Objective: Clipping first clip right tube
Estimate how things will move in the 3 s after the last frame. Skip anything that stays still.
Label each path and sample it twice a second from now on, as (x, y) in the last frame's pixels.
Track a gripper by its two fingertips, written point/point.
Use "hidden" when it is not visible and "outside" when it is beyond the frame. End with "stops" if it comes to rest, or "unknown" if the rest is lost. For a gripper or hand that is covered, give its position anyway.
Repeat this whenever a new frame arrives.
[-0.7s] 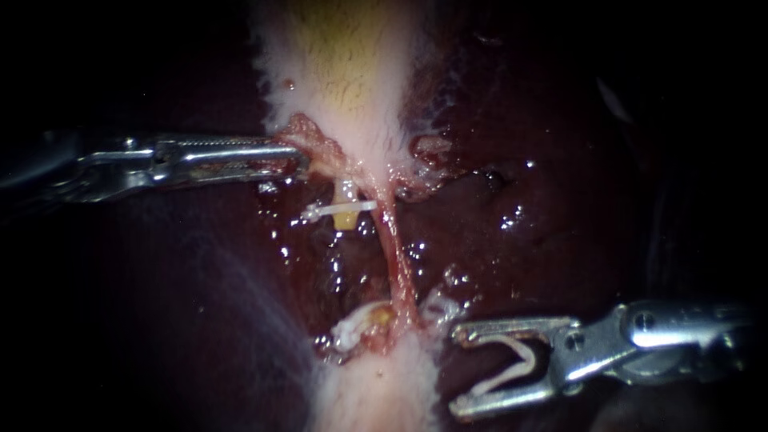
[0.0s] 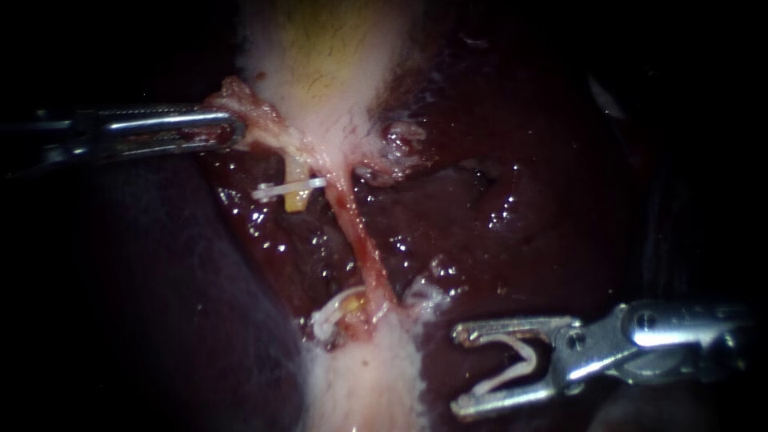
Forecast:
white V-shaped surgical clip: (503, 365) (455, 341) (408, 318) (360, 294) (357, 300) (354, 306) (352, 311)
red tube (cystic artery): (358, 242) (355, 242) (352, 242) (349, 242) (347, 245) (344, 248) (342, 250)
right gripper: (455, 332)/(455, 409) (413, 311)/(408, 382) (372, 289)/(362, 356) (330, 268)/(316, 329) (322, 281)/(312, 327) (315, 295)/(308, 325) (308, 306)/(305, 324)

